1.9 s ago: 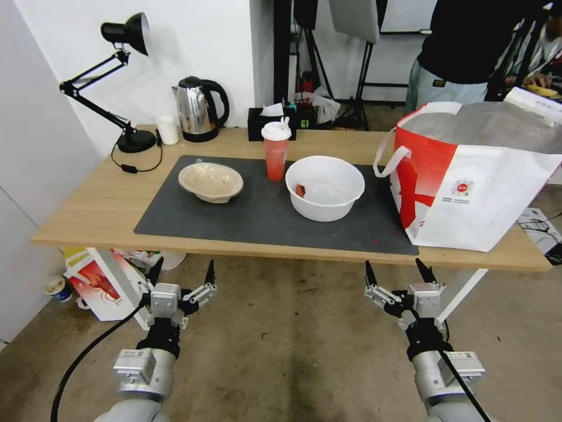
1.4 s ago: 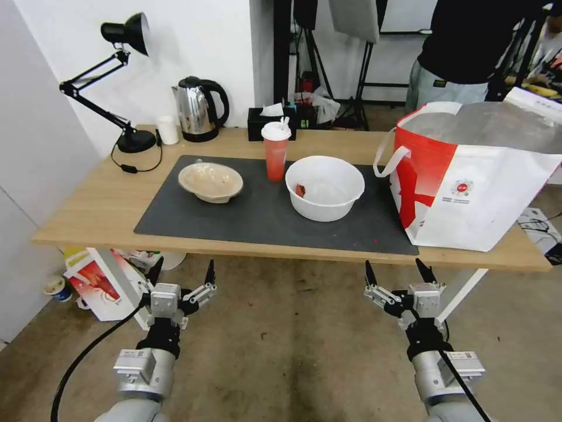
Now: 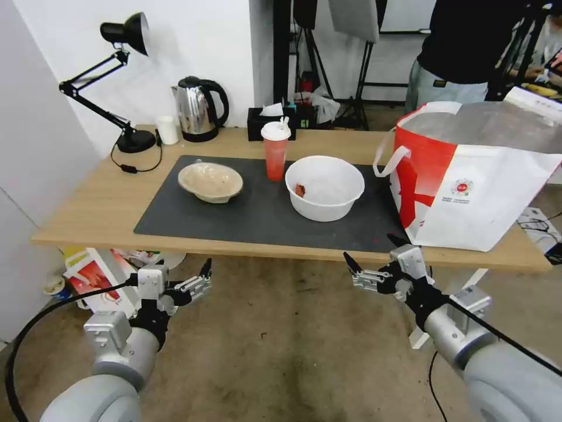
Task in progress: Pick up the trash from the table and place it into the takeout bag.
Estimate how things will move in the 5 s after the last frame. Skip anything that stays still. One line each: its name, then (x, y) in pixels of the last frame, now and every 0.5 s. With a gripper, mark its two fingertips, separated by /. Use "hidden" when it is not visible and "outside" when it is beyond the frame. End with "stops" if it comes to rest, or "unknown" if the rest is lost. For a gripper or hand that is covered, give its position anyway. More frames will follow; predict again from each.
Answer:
robot's left gripper: (164, 262)/(209, 261) (161, 256)/(207, 254) (164, 254)/(209, 251) (165, 252)/(209, 249) (168, 250)/(211, 248) (169, 249)/(212, 247) (169, 250)/(212, 248) (171, 252)/(215, 250) stops
robot's right gripper: (387, 235)/(344, 253) (384, 213)/(341, 232) (371, 139)/(333, 162) (348, 148)/(317, 171) (336, 156)/(307, 177) (325, 172)/(299, 193) (327, 182)/(301, 204) (331, 195)/(307, 218) (328, 190)/(305, 213) stops

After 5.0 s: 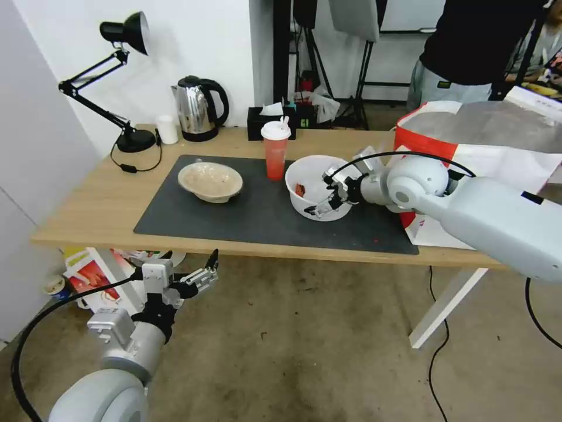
white plastic bowl: (325, 187) (325, 187) (325, 187) (323, 187) (323, 186) (326, 186) (330, 186) (326, 174) (331, 147) (339, 133) (345, 108)
robot's right gripper: (326, 189)/(305, 210) (325, 190)/(303, 211) (324, 191)/(303, 212) (322, 196)/(301, 216) (314, 203)/(303, 215) (308, 207)/(308, 207) (306, 205)/(306, 205) (297, 189)/(297, 190) (300, 166)/(300, 166) (310, 145)/(310, 145) (315, 120)/(315, 120)

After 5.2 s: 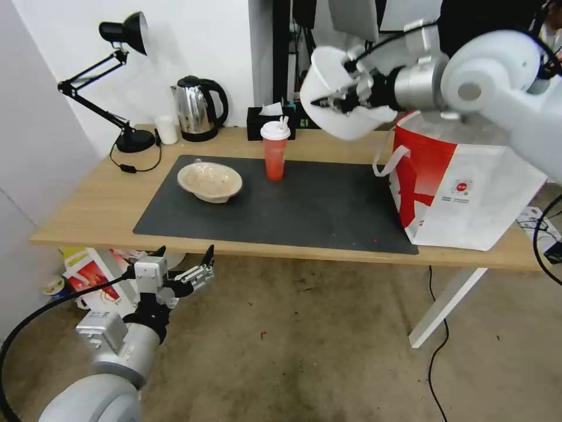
white plastic bowl: (346, 94) (345, 71) (370, 68) (406, 80) (439, 98) (472, 116) (467, 124) (456, 141) (455, 139) hidden hidden
robot's right gripper: (313, 102)/(313, 102) (309, 75)/(308, 76) (331, 72)/(331, 72) (379, 89)/(379, 89) (415, 104)/(415, 104) (436, 119)/(436, 119) (433, 131)/(433, 131) (424, 139)/(418, 142) (431, 139)/(406, 151) (438, 127)/(405, 141) (447, 109)/(412, 119)

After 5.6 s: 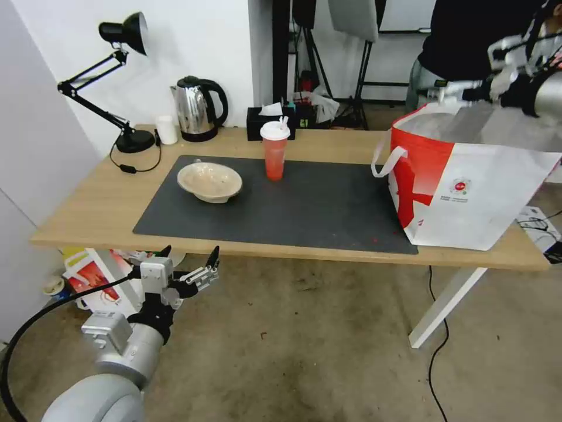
robot's left gripper: (171, 248)/(217, 248) (169, 248)/(215, 247) (164, 251)/(211, 249) (163, 253)/(210, 251) (162, 258)/(209, 255) stops
robot's right gripper: (453, 72)/(417, 78) (424, 36)/(381, 31) (421, 86)/(373, 84) (435, 188)/(381, 188) (448, 232)/(392, 224) (440, 258)/(386, 249) (434, 273)/(382, 264) (433, 275)/(381, 266) (433, 275)/(381, 266) (422, 265)/(371, 258) (360, 227)/(317, 236)

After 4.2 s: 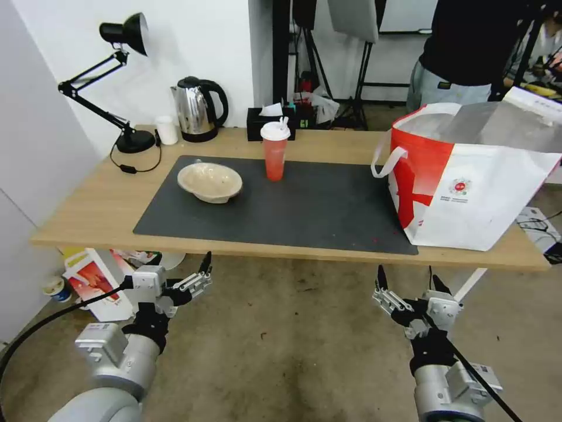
robot's right gripper: (433, 275)/(380, 266) (395, 252)/(347, 251) (345, 211)/(303, 226) (333, 166)/(295, 177) (315, 151)/(279, 158) (309, 152)/(274, 159) (303, 148)/(269, 154) (297, 150)/(264, 154) (300, 148)/(267, 149) (296, 144)/(265, 142) (291, 144)/(261, 143)

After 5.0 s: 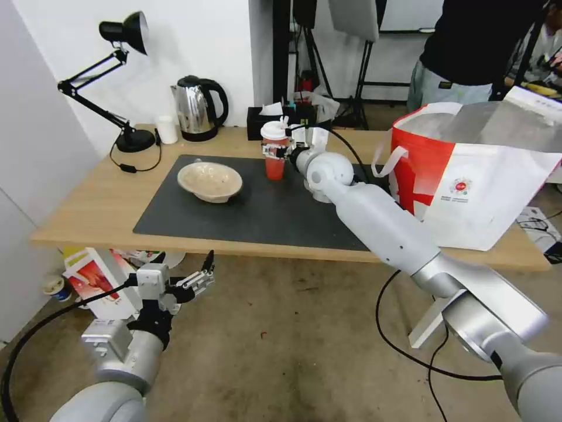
red cup with white lid: (276, 150) (276, 150) (274, 150) (284, 137) (307, 129) (324, 116) (362, 87) (413, 67) (446, 69) (475, 76) (489, 85)
robot's right gripper: (291, 144)/(261, 143) (289, 144)/(260, 143) (281, 146)/(263, 145) (289, 134)/(282, 133) (312, 126)/(310, 126) (327, 114)/(325, 114) (364, 83)/(362, 83) (413, 64)/(410, 63) (464, 61)/(460, 60) (499, 68)/(496, 68) (496, 79)/(490, 80)

